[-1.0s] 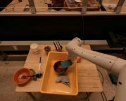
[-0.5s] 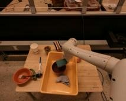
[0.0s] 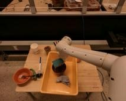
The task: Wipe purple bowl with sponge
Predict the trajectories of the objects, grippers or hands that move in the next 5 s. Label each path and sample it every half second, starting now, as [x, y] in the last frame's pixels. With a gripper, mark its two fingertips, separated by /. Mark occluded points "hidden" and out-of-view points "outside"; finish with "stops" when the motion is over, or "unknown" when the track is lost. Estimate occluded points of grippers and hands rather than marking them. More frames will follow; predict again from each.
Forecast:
green sponge: [58, 63] [57, 67] [60, 67] [64, 68] [66, 65] [63, 63] [60, 65] [58, 67] [61, 67] [64, 65] [62, 62]
robot's right gripper: [62, 59]/[61, 59] [60, 63]/[60, 63] [63, 64]/[62, 64] [68, 64]/[68, 64] [70, 61]/[70, 61] [66, 59]/[65, 58] [61, 59]/[61, 59] [60, 63]/[60, 62] [65, 64]/[64, 64] [69, 62]/[68, 62] [66, 58]/[66, 58]

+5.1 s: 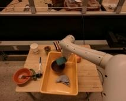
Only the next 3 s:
green sponge: [61, 61] [57, 62] [56, 66] [62, 67] [60, 65] [59, 64] [58, 62]
robot's right gripper: [65, 58]/[64, 58] [60, 58]/[59, 58] [60, 62]/[59, 62] [66, 64]/[65, 63] [67, 62]/[67, 61] [66, 59]/[65, 58] [61, 59]/[60, 58]

